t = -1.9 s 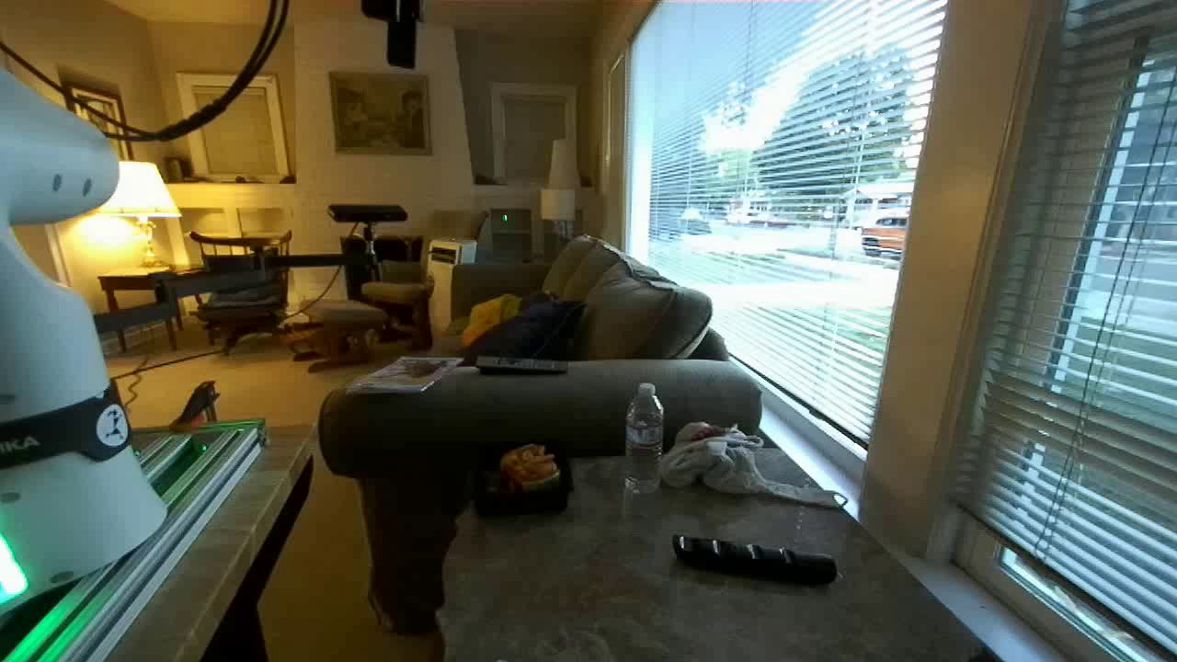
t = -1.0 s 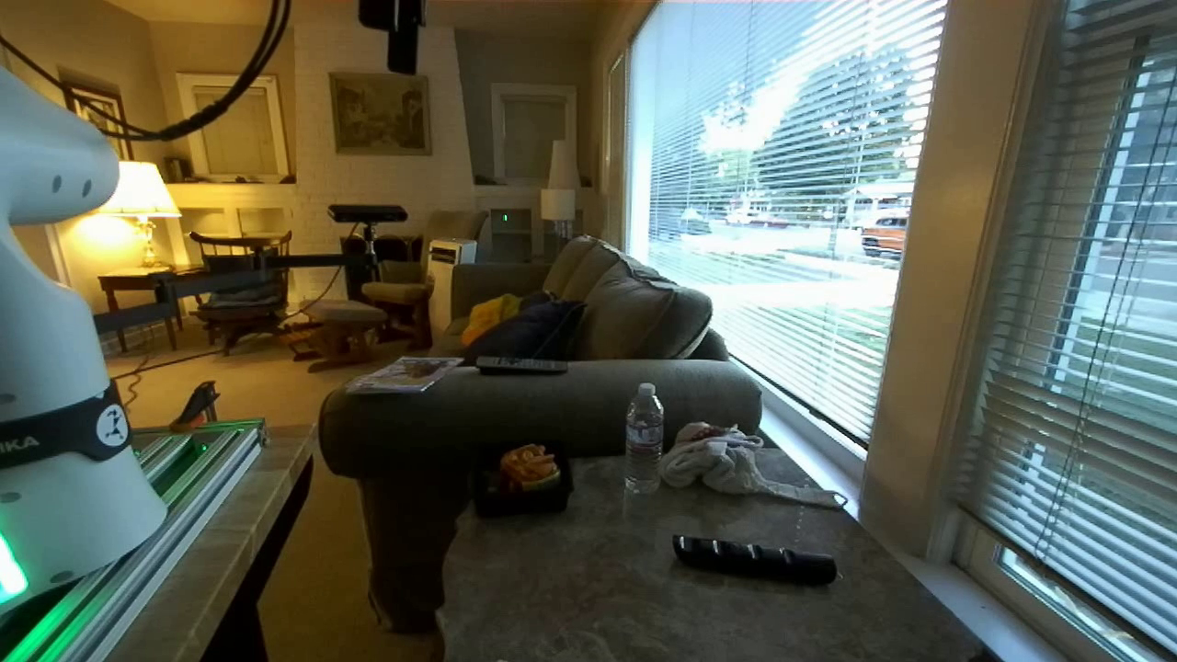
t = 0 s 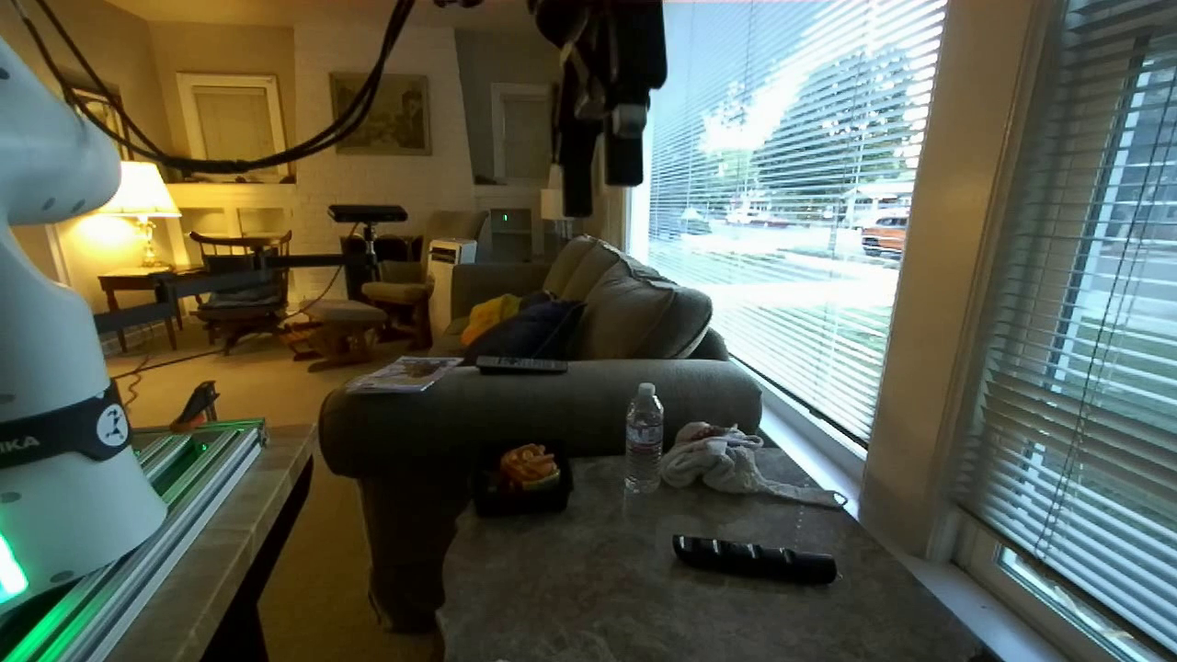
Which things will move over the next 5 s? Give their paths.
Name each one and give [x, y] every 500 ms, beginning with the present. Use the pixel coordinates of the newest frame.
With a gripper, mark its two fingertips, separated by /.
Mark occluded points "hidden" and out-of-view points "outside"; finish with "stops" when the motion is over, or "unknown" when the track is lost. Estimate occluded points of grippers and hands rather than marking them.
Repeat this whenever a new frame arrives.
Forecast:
gripper: [626, 180]/[583, 214] [606, 219]/[576, 233] [626, 223]/[591, 236] [744, 274]/[684, 279] [761, 333]/[700, 328] [747, 363]/[689, 353] [752, 362]/[693, 352] [767, 364]/[706, 355] [774, 383]/[714, 374] [775, 389]/[716, 379] [788, 412]/[730, 399]

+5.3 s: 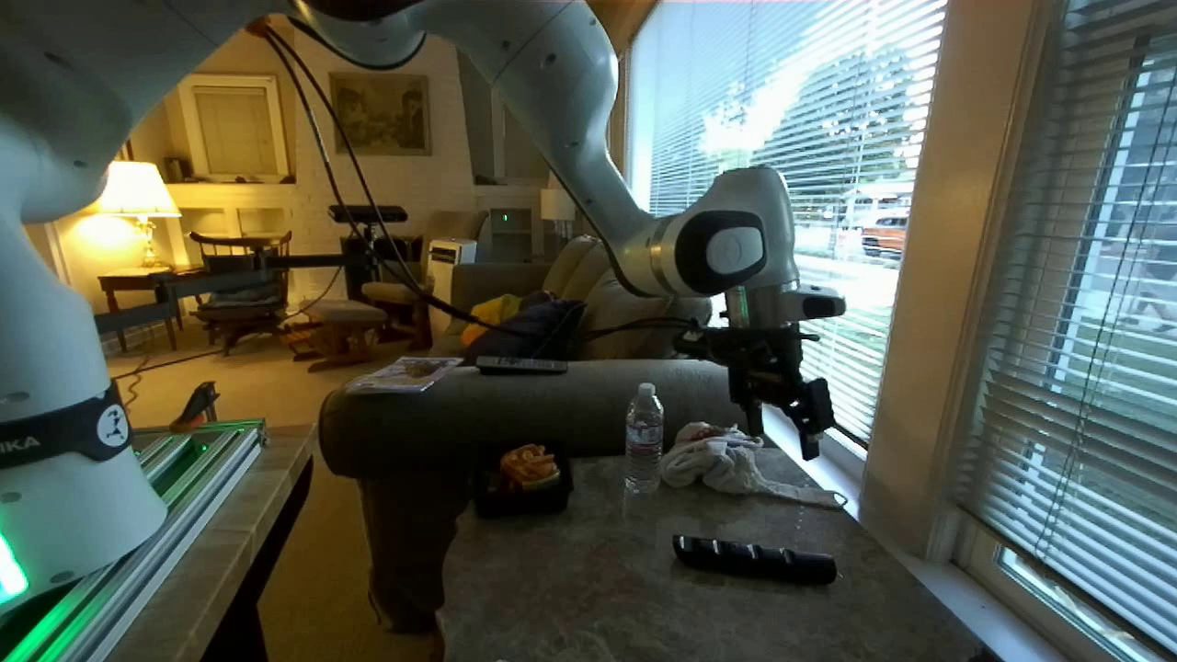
gripper: [810, 455]/[759, 435] [811, 486]/[769, 458] [810, 507]/[774, 473] [802, 544]/[774, 502] [829, 560]/[799, 515] [846, 561]/[813, 515] [882, 557]/[846, 506] [857, 573]/[827, 519] [840, 584]/[813, 530] [842, 583]/[815, 529] [828, 576]/[801, 525]

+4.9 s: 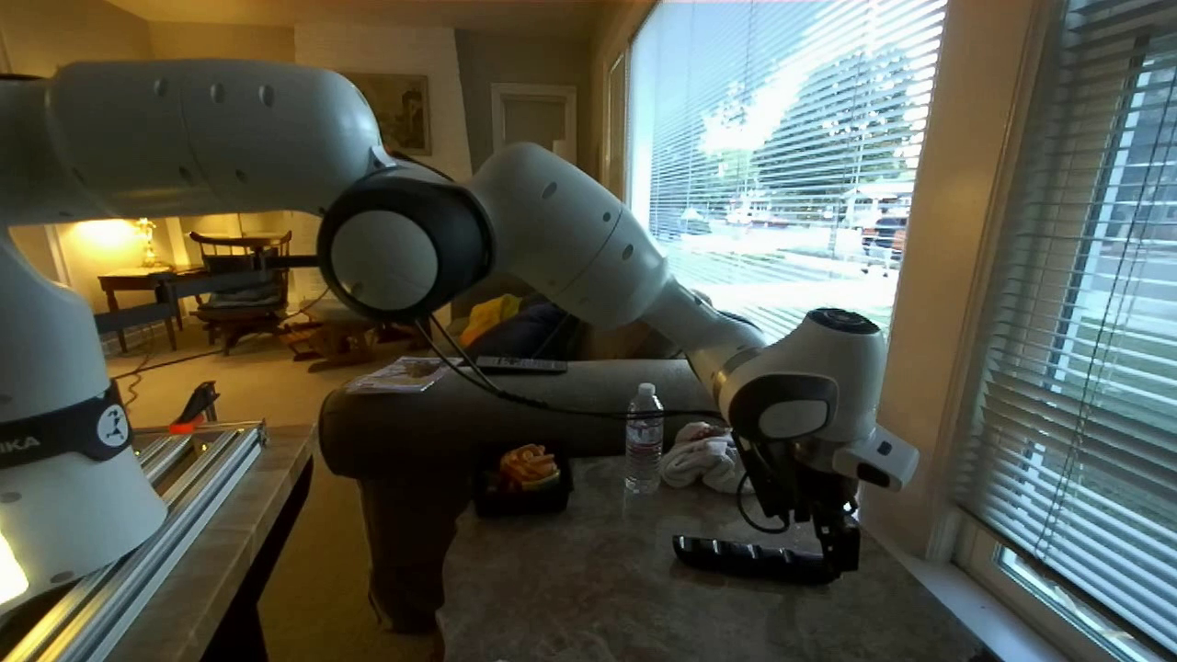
gripper: [830, 576]/[803, 525] [820, 588]/[794, 536] [809, 593]/[789, 553] [802, 578]/[788, 552] [813, 578]/[785, 530] [812, 584]/[783, 535] [811, 590]/[782, 541] [806, 591]/[781, 549] [797, 572]/[785, 552] [800, 570]/[786, 548] [801, 559]/[772, 516]

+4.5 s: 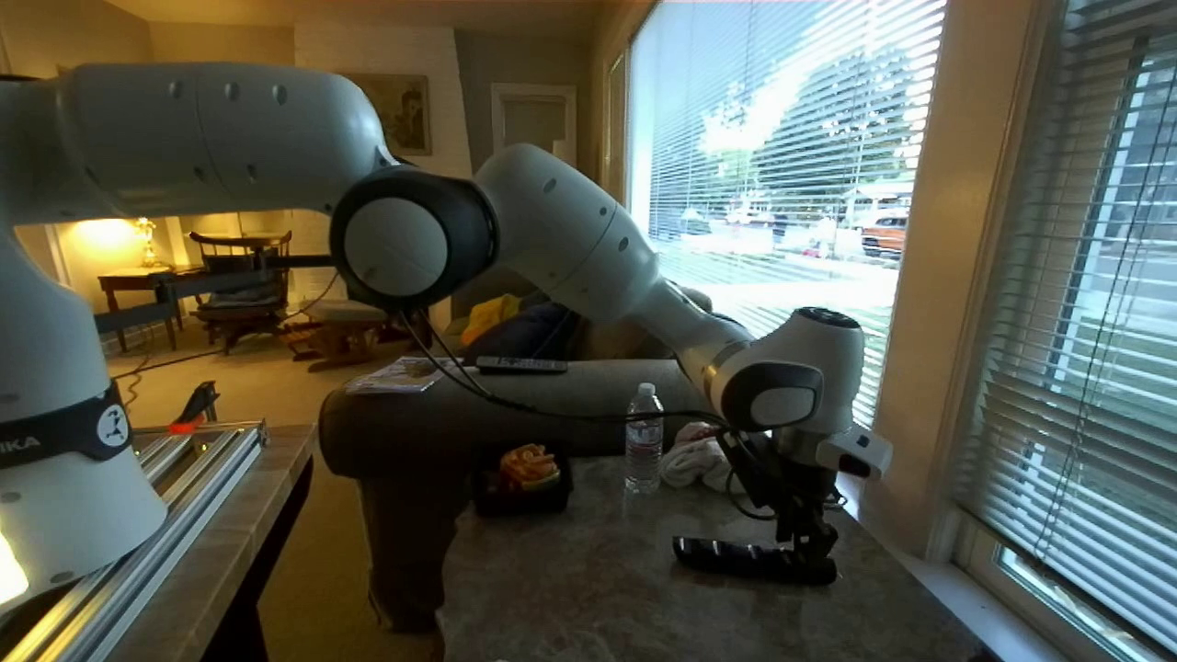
gripper: [800, 569]/[785, 545] [801, 560]/[771, 517] [799, 576]/[768, 531] [800, 588]/[769, 541] [804, 596]/[772, 548] [804, 597]/[772, 549] [806, 593]/[774, 545] [804, 593]/[773, 547] [793, 573]/[776, 548] [794, 567]/[782, 548] [792, 557]/[792, 557]

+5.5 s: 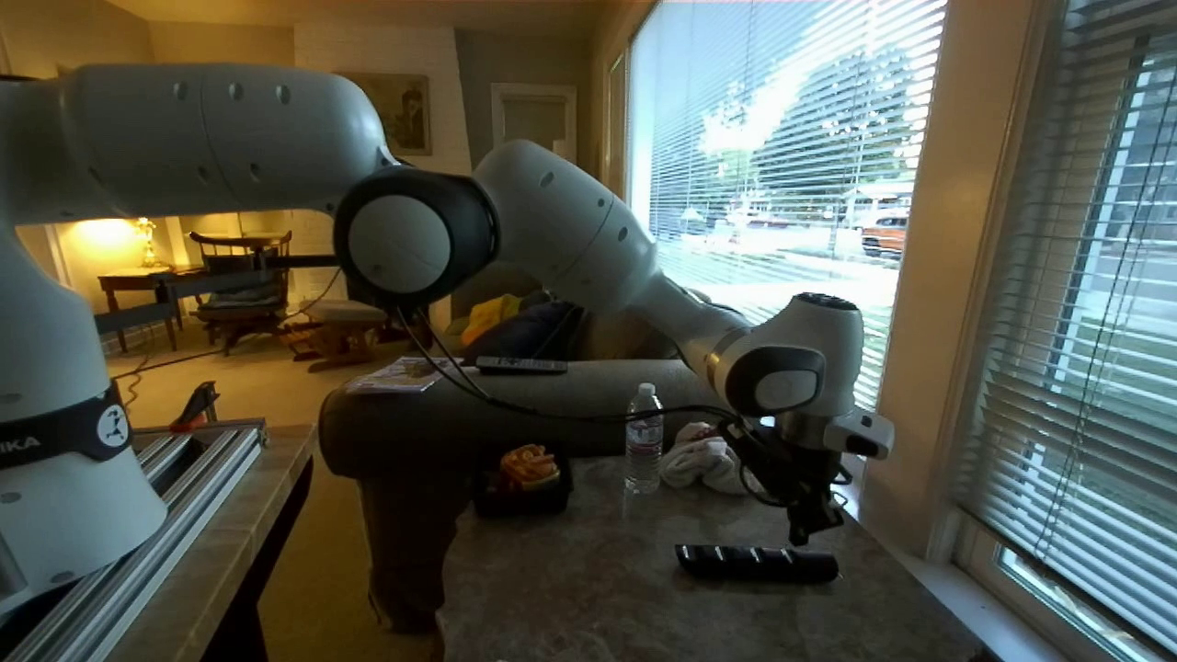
gripper: [799, 545]/[798, 544] [822, 515]/[801, 494] [785, 530]/[759, 491] [762, 533]/[742, 495] [739, 542]/[721, 504] [737, 534]/[717, 498] [720, 556]/[705, 519] [711, 571]/[699, 535] [685, 571]/[677, 539] [693, 578]/[683, 548] [698, 576]/[691, 559]

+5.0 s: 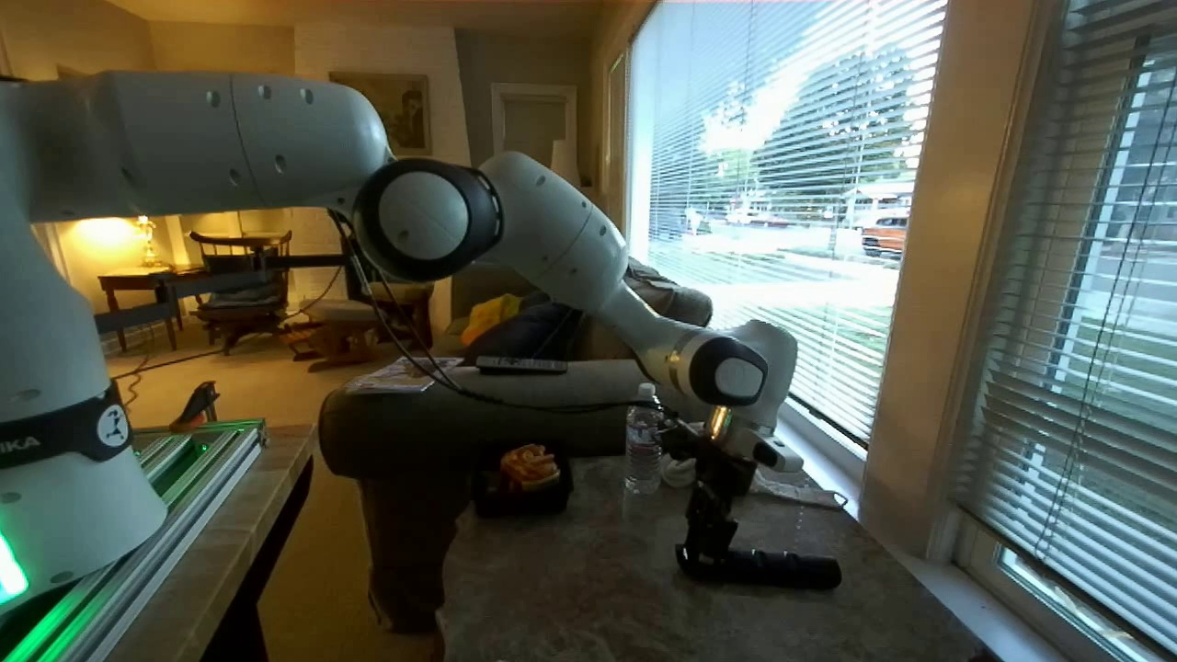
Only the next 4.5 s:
long black ridged case: [760, 568] [744, 526] [728, 483] [711, 446] [684, 440] [662, 441] [652, 436] [624, 411] [600, 401] [589, 407]
gripper: [698, 576]/[691, 559] [705, 566]/[697, 548] [687, 493]/[677, 475] [661, 454]/[653, 436] [628, 437]/[626, 419] [603, 427]/[604, 408] [600, 425]/[602, 406] [571, 396]/[575, 372] [546, 349]/[557, 323] [552, 343]/[573, 324]

